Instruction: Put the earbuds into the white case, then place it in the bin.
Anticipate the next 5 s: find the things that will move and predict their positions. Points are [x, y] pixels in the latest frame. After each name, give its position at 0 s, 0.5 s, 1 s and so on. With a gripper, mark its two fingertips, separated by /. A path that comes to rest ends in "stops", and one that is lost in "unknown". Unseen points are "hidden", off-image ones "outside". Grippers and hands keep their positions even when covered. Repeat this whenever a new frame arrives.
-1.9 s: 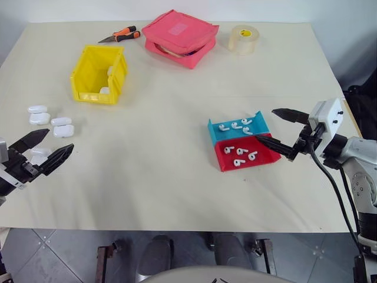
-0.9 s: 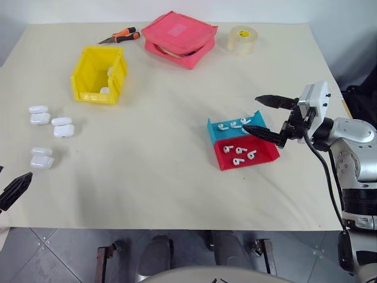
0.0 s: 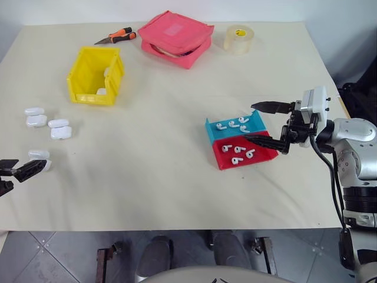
white earbud case: [39, 160] [39, 160] [40, 160] [41, 160] [57, 149] [117, 102] [179, 112] [217, 136] [222, 149] [216, 139] [208, 135]
white earbud: [236, 160] [236, 160] [237, 160] [237, 160] [238, 160] [242, 161] [246, 162] stops
white earbud: [233, 124] [233, 124] [234, 124] [234, 124] [235, 125] [240, 125] [244, 126] [246, 126] stops
left gripper: [18, 160]/[47, 162] [25, 166]/[48, 167] [35, 161]/[53, 163] [44, 161]/[55, 163] [61, 151]/[72, 155] [114, 99]/[131, 116] [176, 104]/[188, 128] [217, 127]/[222, 152] [223, 139]/[227, 164] [215, 130]/[222, 153] [207, 127]/[216, 149]
right gripper: [251, 106]/[243, 136] [252, 110]/[243, 140] [253, 110]/[243, 140] [253, 110]/[243, 139] [252, 108]/[243, 139] [252, 111]/[242, 144] [264, 132]/[249, 161] [267, 147]/[253, 175] [285, 160]/[276, 184] [278, 150]/[271, 171] [259, 150]/[256, 168]

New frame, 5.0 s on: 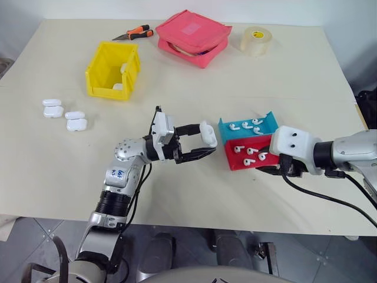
white earbud case: [208, 135] [206, 137] [205, 136] [205, 136] [205, 136] [204, 137] [205, 141] [208, 147] [211, 150] stops
white earbud: [249, 162] [249, 162] [249, 162] [248, 162] [248, 162] [248, 162] [244, 153] [239, 141] [226, 135] [213, 134] [214, 138]
left gripper: [207, 127]/[216, 149] [205, 129]/[214, 151] [204, 129]/[213, 151] [204, 129]/[214, 150] [204, 129]/[214, 150] [202, 130]/[212, 150] [204, 133]/[213, 156] [207, 137]/[214, 163] [211, 140]/[216, 167] stops
right gripper: [259, 150]/[256, 168] [250, 153]/[246, 170] [247, 155]/[244, 171] [246, 154]/[244, 170] [247, 155]/[245, 169] [246, 157]/[245, 167] [241, 148]/[240, 157] [236, 136]/[234, 146] [224, 129]/[221, 139] [211, 127]/[208, 137] [213, 131]/[209, 141]

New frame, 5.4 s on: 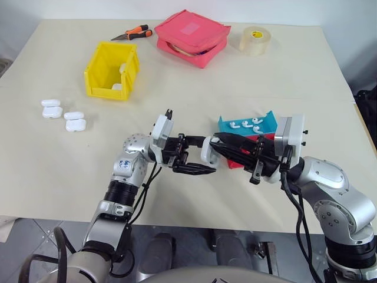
white earbud case: [210, 153] [212, 153] [211, 151] [208, 142] [203, 129] [199, 116] [189, 116] [184, 117] stops
white earbud: [214, 141] [217, 145] [216, 145] [213, 137] [208, 124] [203, 110] [192, 110] [186, 111] [184, 112] stops
left gripper: [212, 142]/[216, 170] [214, 143]/[218, 171] [212, 140]/[217, 168] [208, 132]/[214, 160] [203, 120]/[210, 146] [197, 108]/[207, 131] [187, 108]/[199, 130] [181, 110]/[194, 131] [180, 111]/[193, 132] stops
right gripper: [214, 134]/[210, 143] [216, 138]/[212, 148] [220, 136]/[214, 150] [233, 129]/[223, 150] [278, 141]/[260, 163] [323, 153]/[296, 176] [284, 130]/[270, 147] [262, 119]/[253, 132] [249, 116]/[242, 128] [247, 117]/[240, 128] [242, 116]/[234, 126]

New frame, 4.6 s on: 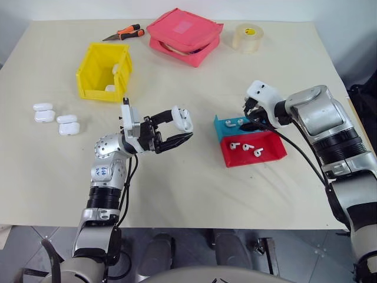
white earbud case: [182, 120] [182, 119] [182, 119] [182, 119] [182, 121] [191, 127] [203, 124] [205, 122] [205, 125] [207, 126] [209, 129]
white earbud: [184, 114] [184, 113] [184, 113] [183, 113] [184, 115] [194, 122] hidden [210, 115] hidden [211, 119] [214, 123]
white earbud: [242, 123] hidden hidden hidden hidden [224, 105] [209, 110] [206, 117] [205, 116] [209, 125] [214, 131]
left gripper: [179, 113]/[193, 134] [178, 113]/[193, 133] [178, 112]/[192, 132] [178, 112]/[192, 132] [179, 114]/[192, 135] [189, 120]/[199, 142] [202, 116]/[210, 141] [205, 114]/[213, 139] [205, 117]/[213, 142] [207, 119]/[214, 144] [209, 121]/[216, 146]
right gripper: [247, 117]/[239, 128] [240, 116]/[233, 126] [240, 117]/[234, 125] [240, 118]/[235, 125] [237, 117]/[233, 123] [226, 105]/[222, 111] [210, 107]/[205, 113] [208, 114]/[202, 120] [206, 112]/[200, 118] [210, 121]/[204, 127] [215, 127]/[209, 134]

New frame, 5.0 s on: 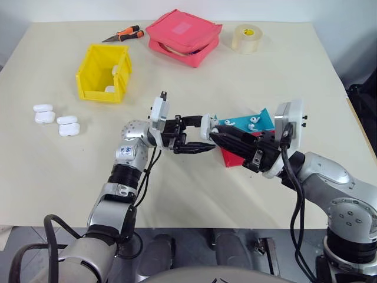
white earbud case: [209, 129] [206, 128] [203, 128] [202, 127] [201, 126] [206, 127] [211, 128] [199, 116] [174, 68] [133, 52] [115, 60]
white earbud: [214, 123] [212, 123] [208, 123] [207, 121] [205, 120] hidden hidden hidden hidden hidden hidden
white earbud: [214, 131] [213, 133] [208, 133] [207, 133] [204, 132] hidden hidden hidden hidden hidden hidden
left gripper: [209, 121]/[216, 146] [206, 119]/[213, 145] [203, 120]/[210, 145] [202, 119]/[209, 144] [200, 117]/[207, 143] [206, 118]/[211, 144] [212, 119]/[214, 144] [199, 106]/[203, 130] [170, 62]/[184, 81] [127, 50]/[145, 58] [102, 51]/[125, 56]
right gripper: [215, 127]/[209, 134] [213, 128]/[207, 137] [207, 129]/[203, 137] [206, 127]/[201, 138] [204, 125]/[197, 143] [202, 126]/[197, 138] [199, 128]/[196, 133] [235, 128]/[233, 131] [259, 107]/[250, 121] [264, 101]/[248, 128] [265, 98]/[248, 127]

